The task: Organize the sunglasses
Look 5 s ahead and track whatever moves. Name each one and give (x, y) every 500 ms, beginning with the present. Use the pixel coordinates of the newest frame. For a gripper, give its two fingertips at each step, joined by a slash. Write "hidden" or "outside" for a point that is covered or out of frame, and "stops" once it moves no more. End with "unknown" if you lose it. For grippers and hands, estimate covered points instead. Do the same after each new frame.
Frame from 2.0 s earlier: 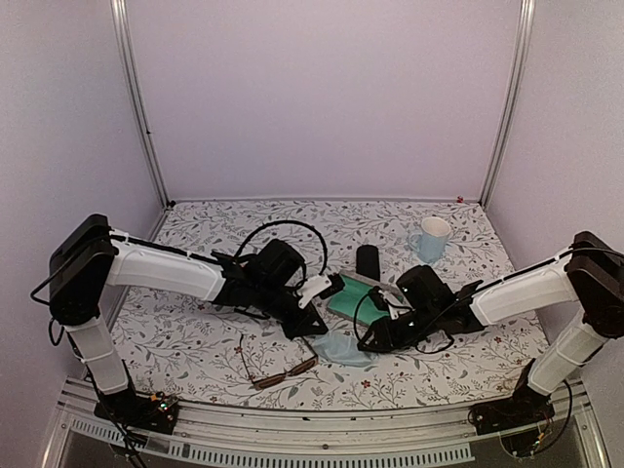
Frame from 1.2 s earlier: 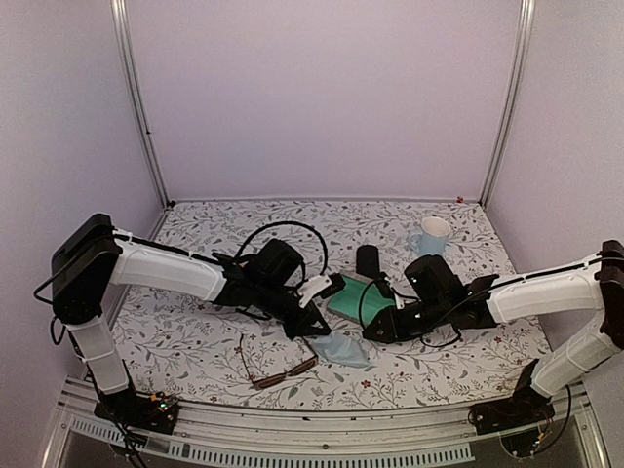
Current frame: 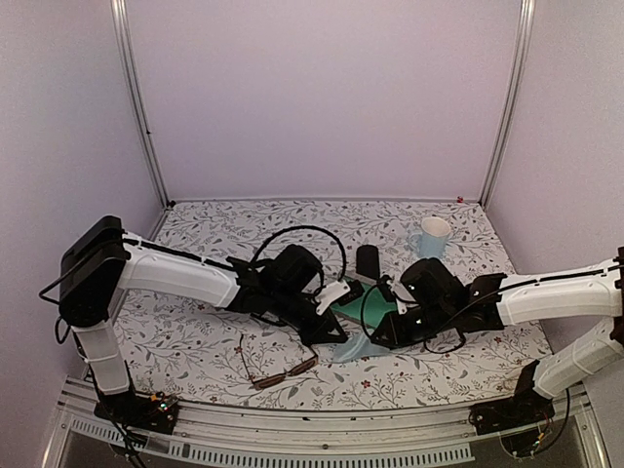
light blue cleaning cloth: (361, 348) (358, 350) (354, 352) (353, 353) (357, 359) (360, 363) (360, 363) (359, 363) (361, 361) (367, 360) (372, 362)
robot's left gripper: (345, 340)/(345, 340) (347, 344)/(347, 344) (336, 338)/(336, 338) (333, 336)/(333, 336) (347, 326)/(347, 326) (339, 357)/(342, 366) (341, 344)/(347, 354) (348, 348)/(354, 358) (350, 347)/(350, 347) (350, 335)/(354, 339) (346, 329)/(352, 336)
robot's right gripper: (371, 341)/(374, 340) (382, 350)/(394, 349) (378, 344)/(392, 343) (368, 351)/(374, 351) (373, 325)/(380, 324) (386, 354)/(403, 351) (382, 367)/(395, 364) (384, 369)/(386, 369) (392, 359)/(392, 359) (400, 362)/(400, 362) (402, 367)/(410, 366)

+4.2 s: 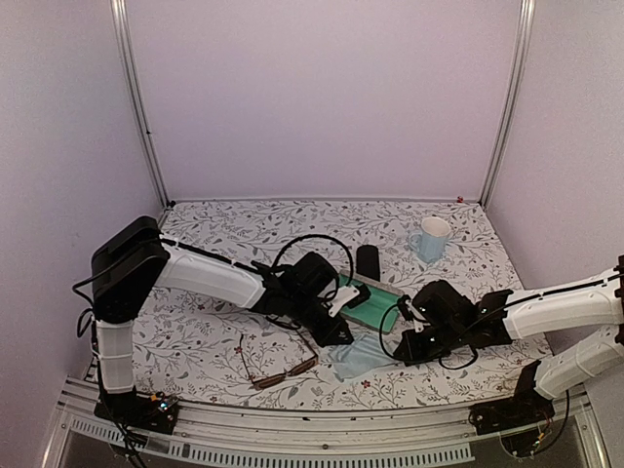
light blue cleaning cloth: (363, 359) (370, 362) (373, 362) (373, 362) (374, 362) (376, 361) (376, 360) (372, 359) (367, 358) stops
robot's left gripper: (350, 340)/(350, 341) (349, 330)/(354, 335) (345, 337)/(351, 345) (347, 354)/(352, 362) (348, 361)/(352, 368) (351, 364)/(351, 364) (353, 351)/(353, 351) (347, 340)/(347, 340) (331, 339)/(331, 339) (324, 327)/(331, 336) (339, 329)/(347, 340)
robot's right gripper: (396, 355)/(396, 355) (405, 367)/(405, 367) (393, 353)/(403, 352) (383, 351)/(394, 350) (383, 350)/(393, 349) (386, 349)/(397, 348) (388, 343)/(399, 342) (387, 344)/(399, 343) (383, 349)/(394, 348) (385, 355)/(396, 354) (383, 358)/(394, 356)

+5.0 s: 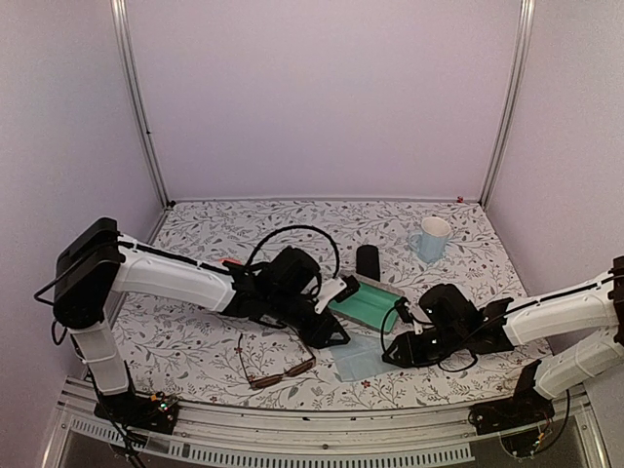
light blue cleaning cloth: (363, 357) (361, 358) (360, 360) (360, 366) (359, 370) (358, 371) (358, 371) (358, 371) (358, 371) (359, 368) (360, 364)
robot's left gripper: (340, 330)/(348, 341) (348, 355)/(354, 364) (349, 372)/(353, 380) (343, 378)/(347, 385) (337, 384)/(340, 391) (342, 354)/(348, 365) (331, 329)/(339, 337) (329, 341)/(334, 347) (330, 348)/(331, 349) (331, 350)/(331, 350) (334, 346)/(334, 346)
robot's right gripper: (383, 358)/(394, 357) (383, 363)/(393, 363) (382, 373)/(392, 373) (384, 385)/(394, 385) (390, 379)/(402, 379) (389, 342)/(401, 342) (375, 343)/(385, 342) (375, 342)/(379, 341) (378, 341)/(379, 341) (379, 339)/(379, 339) (378, 330)/(379, 330)

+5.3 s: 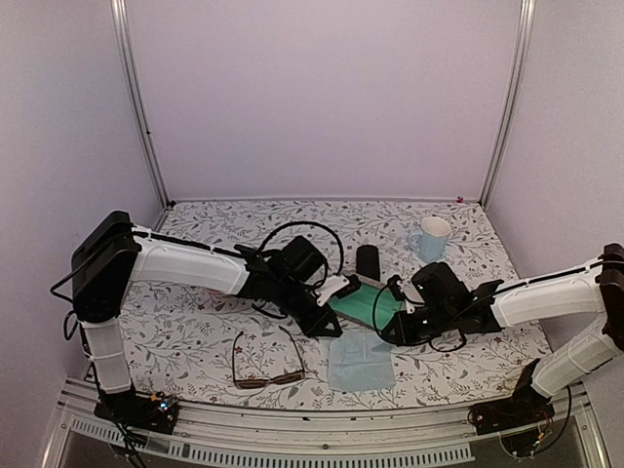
light blue cleaning cloth: (361, 362) (362, 367) (362, 370) (362, 374) stops
robot's left gripper: (340, 335)/(340, 335) (341, 351)/(341, 351) (338, 364)/(338, 364) (341, 368)/(341, 368) (339, 375)/(339, 375) (340, 379)/(340, 379) (340, 383)/(340, 384) (338, 385)/(339, 388) (335, 386)/(337, 392) (336, 382)/(338, 389) (346, 373)/(348, 380)
robot's right gripper: (383, 334)/(383, 334) (390, 341)/(391, 340) (391, 356)/(391, 356) (391, 353)/(395, 353) (389, 360)/(394, 359) (388, 360)/(396, 359) (390, 362)/(399, 361) (389, 371)/(398, 369) (390, 378)/(397, 377) stops

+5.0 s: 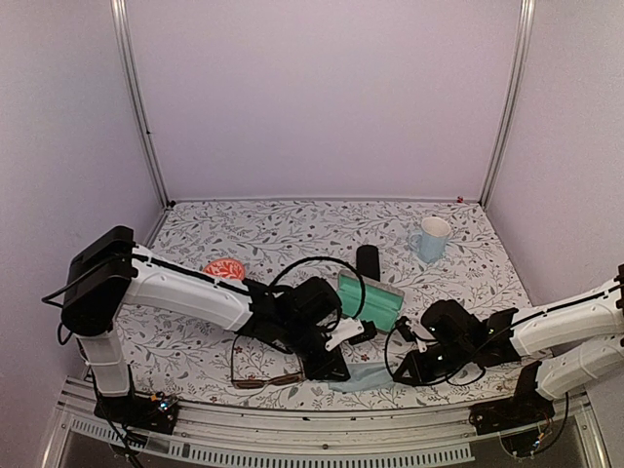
robot's left gripper: (346, 373)/(348, 380) (345, 371)/(348, 378) (345, 370)/(347, 377) (345, 370)/(347, 377) (345, 370)/(347, 377) (345, 370)/(347, 376) (345, 369)/(348, 375) (343, 369)/(346, 375) (340, 371)/(343, 377) (339, 367)/(342, 374) (332, 353)/(335, 359)
robot's right gripper: (394, 379)/(395, 379) (394, 378)/(395, 378) (392, 376)/(397, 375) (391, 375)/(393, 375) (391, 376)/(392, 376) (391, 376)/(391, 376) (390, 375)/(390, 375) (391, 377)/(391, 377) (393, 379)/(393, 379) (392, 381)/(402, 379) (389, 363)/(400, 361)

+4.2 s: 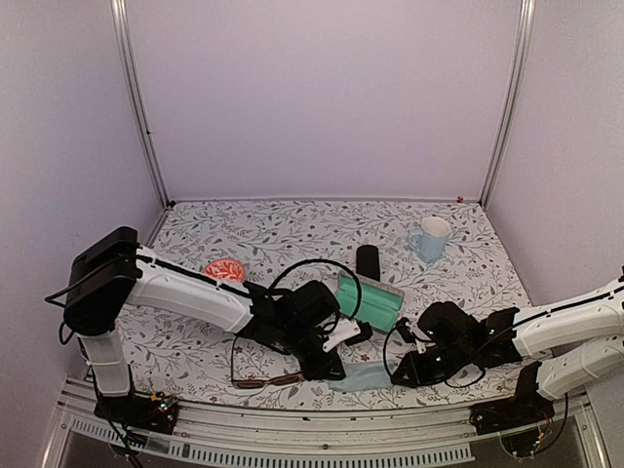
robot's left gripper: (340, 370)/(343, 377) (336, 361)/(339, 367) (331, 358)/(335, 364) (333, 363)/(335, 368) (332, 366)/(335, 371) (330, 362)/(333, 367) (330, 363)/(333, 368) (334, 354)/(337, 361) (331, 360)/(335, 367) (331, 363)/(333, 368) (332, 368)/(332, 368)
robot's right gripper: (392, 381)/(396, 381) (389, 371)/(400, 369) (387, 363)/(398, 361) (384, 360)/(392, 359) (386, 360)/(390, 359) stops

